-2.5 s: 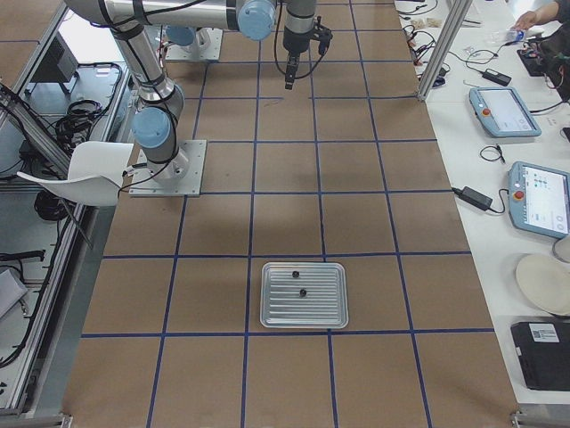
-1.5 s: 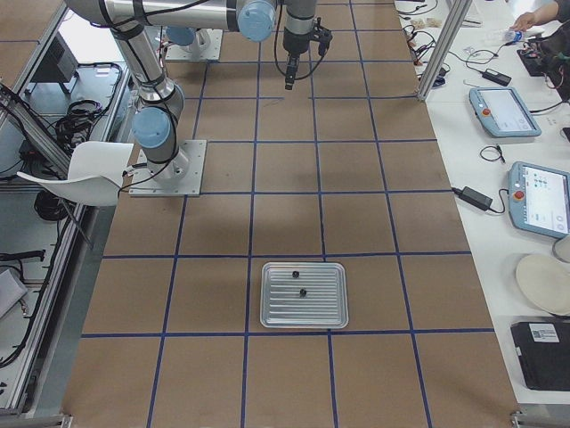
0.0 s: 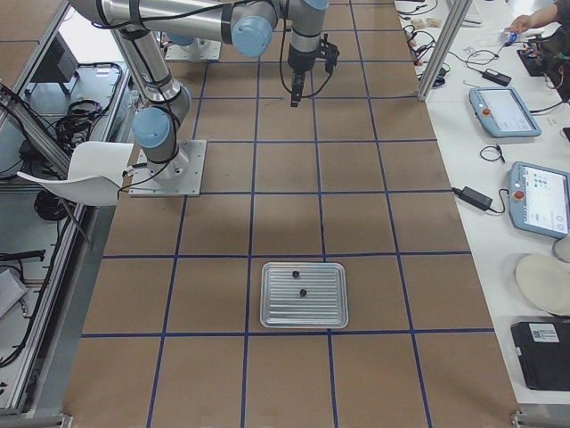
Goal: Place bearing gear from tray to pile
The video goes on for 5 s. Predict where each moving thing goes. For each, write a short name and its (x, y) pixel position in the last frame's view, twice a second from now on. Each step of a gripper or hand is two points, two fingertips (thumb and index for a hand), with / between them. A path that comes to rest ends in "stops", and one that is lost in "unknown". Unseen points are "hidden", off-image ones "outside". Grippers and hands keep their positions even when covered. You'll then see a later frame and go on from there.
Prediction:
person's hand: (513, 31)/(505, 31) (512, 31)/(504, 30) (511, 29)/(503, 28) (510, 27)/(502, 25) (508, 24)/(500, 22) (506, 26)/(498, 24) (514, 30)/(507, 28) (524, 34)/(519, 31) outside outside outside
robot's right gripper: (296, 85)/(293, 104) (294, 123)/(297, 147) (294, 179)/(299, 205) (295, 227)/(297, 256) (307, 262)/(308, 292) (308, 273)/(307, 299) (307, 285)/(306, 305) (305, 285)/(304, 304) (304, 286)/(303, 304) (303, 291)/(302, 299) (302, 281)/(302, 288)

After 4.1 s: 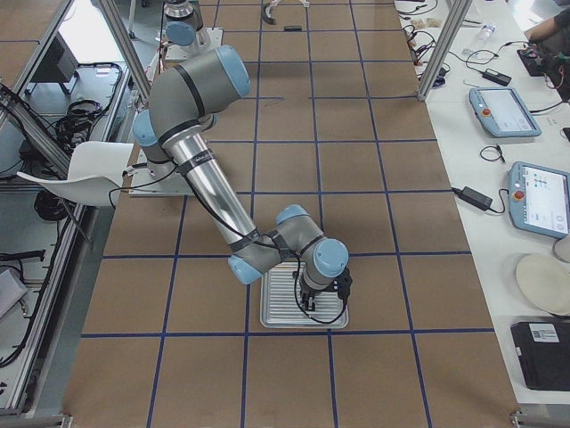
robot's left gripper: outside outside outside outside outside outside outside outside outside outside/(308, 7) (295, 43)/(298, 55)
robot's right gripper: (304, 286)/(303, 304) (302, 291)/(302, 298) (305, 272)/(305, 279) (336, 198)/(336, 204) (340, 131)/(339, 136) (326, 96)/(325, 100) (313, 93)/(312, 97) (299, 90)/(298, 93) (298, 85)/(296, 94) (319, 96)/(315, 112) (326, 121)/(323, 140)

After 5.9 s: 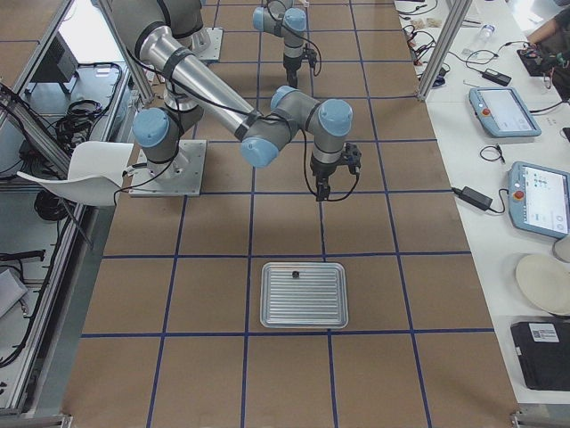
robot's left gripper: (288, 83)/(291, 96) (292, 86)/(294, 97) (294, 89)/(295, 93) (300, 79)/(301, 83) (307, 49)/(308, 53) (304, 21)/(305, 25) (292, 14)/(293, 18) (293, 11)/(293, 17) outside/(300, 11) outside outside
robot's right gripper: (314, 181)/(317, 205) (304, 207)/(311, 232) (307, 243)/(313, 271) (305, 264)/(307, 283) (298, 262)/(299, 279) (294, 265)/(296, 281) (296, 267)/(297, 284) (293, 270)/(294, 280) (289, 271)/(290, 278) (297, 267)/(298, 275) (323, 221)/(324, 228)

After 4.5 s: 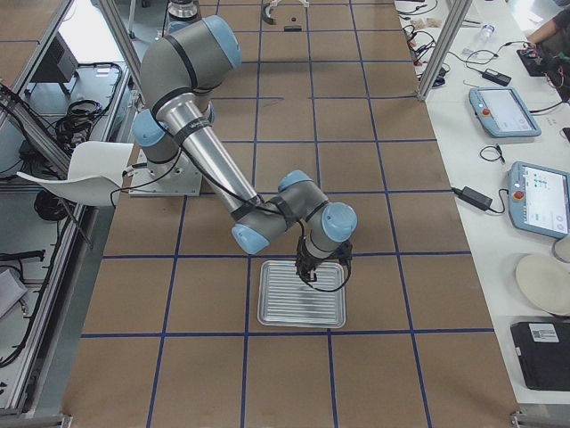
robot's left gripper: outside outside outside outside outside outside outside outside outside (307, 35)/(309, 48) (288, 70)/(289, 82)
robot's right gripper: (297, 267)/(298, 274) (324, 219)/(325, 226) (332, 149)/(331, 154) (318, 96)/(317, 101) (301, 85)/(300, 89) (292, 84)/(291, 88) (294, 82)/(292, 91) (312, 81)/(309, 99) (305, 89)/(304, 108) (301, 78)/(300, 97) (300, 73)/(299, 92)

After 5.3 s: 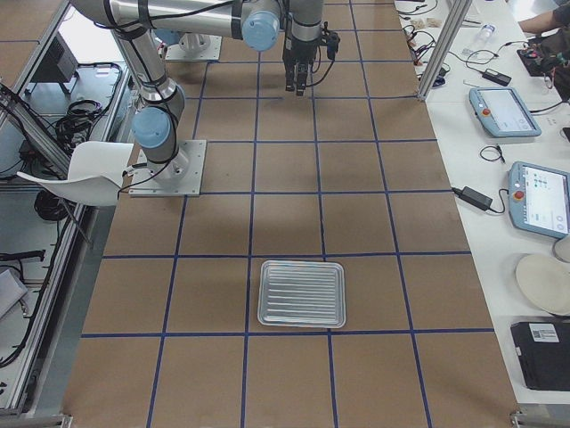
robot's left gripper: (286, 79)/(287, 91) (288, 82)/(289, 95) (288, 88)/(289, 94) (289, 88)/(289, 91) (294, 76)/(294, 79) (304, 45)/(305, 48) (302, 15)/(302, 18) (292, 7)/(292, 10) (290, 10)/(290, 12) (294, 4)/(294, 10) outside
robot's right gripper: (300, 77)/(299, 95) (298, 77)/(297, 95) (297, 75)/(295, 93) (296, 73)/(293, 90) (295, 70)/(293, 87) (296, 68)/(294, 86) (295, 68)/(293, 85) (294, 66)/(292, 84) stops

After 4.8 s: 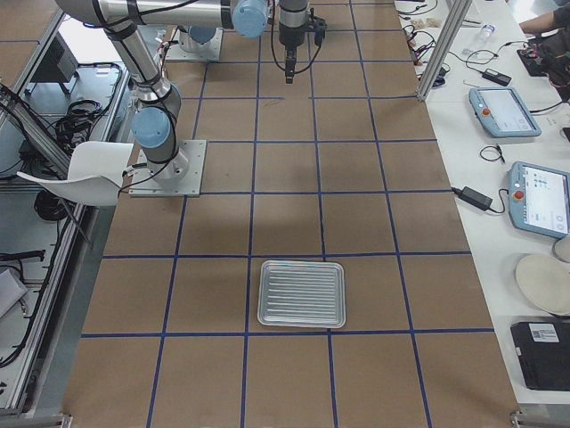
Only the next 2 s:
robot's left gripper: outside/(301, 4) outside outside outside outside

